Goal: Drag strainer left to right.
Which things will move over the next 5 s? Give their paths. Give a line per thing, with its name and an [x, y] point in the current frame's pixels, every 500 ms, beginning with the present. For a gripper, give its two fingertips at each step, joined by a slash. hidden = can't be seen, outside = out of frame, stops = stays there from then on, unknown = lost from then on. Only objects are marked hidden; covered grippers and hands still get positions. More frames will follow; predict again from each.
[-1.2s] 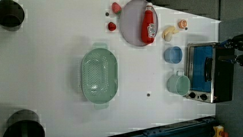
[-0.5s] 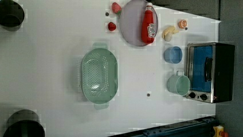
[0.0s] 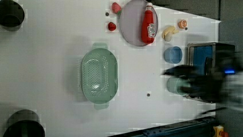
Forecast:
green oval strainer: [100, 76] [100, 76] [100, 76] [102, 77] [104, 77] [113, 77] [128, 76] [142, 74] [154, 72] [162, 72] [164, 72]
black two-finger gripper: [162, 74]/[178, 89] [127, 73]/[138, 92] [102, 70]/[109, 91] [100, 69]/[104, 88] [107, 69]/[110, 87] [116, 68]/[118, 85] [129, 68]/[129, 84] [143, 65]/[143, 81] [155, 65]/[155, 80] [162, 64]/[163, 79] [168, 63]/[172, 78]

